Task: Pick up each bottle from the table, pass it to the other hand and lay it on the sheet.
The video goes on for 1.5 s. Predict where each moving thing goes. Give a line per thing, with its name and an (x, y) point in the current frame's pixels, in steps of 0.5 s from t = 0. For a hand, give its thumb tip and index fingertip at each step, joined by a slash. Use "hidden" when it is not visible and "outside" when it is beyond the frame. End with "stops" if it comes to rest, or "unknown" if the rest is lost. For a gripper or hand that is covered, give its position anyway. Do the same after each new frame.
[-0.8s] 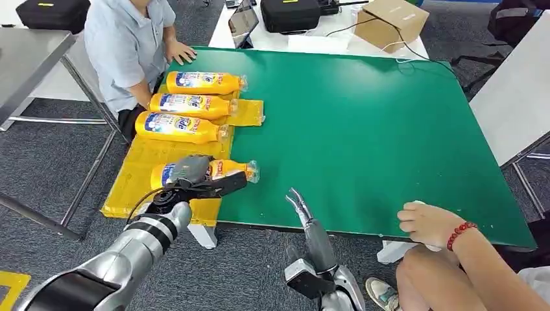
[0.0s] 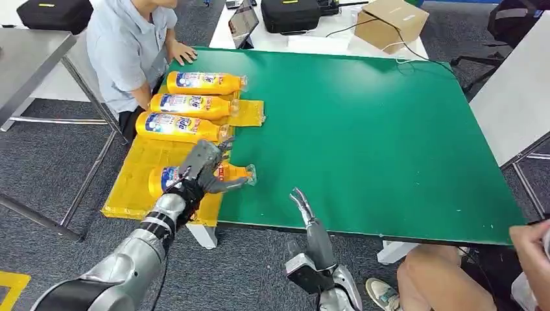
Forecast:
left robot hand: (249, 180)/(234, 138) (205, 171)/(165, 135) (209, 204)/(158, 158) (215, 214)/(169, 166)
right robot hand: (291, 242)/(296, 189) (323, 238)/(340, 185) (344, 233)/(369, 183) (346, 224)/(368, 182)
human hand on the left: (170, 62)/(183, 64) (188, 52)/(197, 52) (216, 40)/(221, 40) (218, 46)/(223, 47)

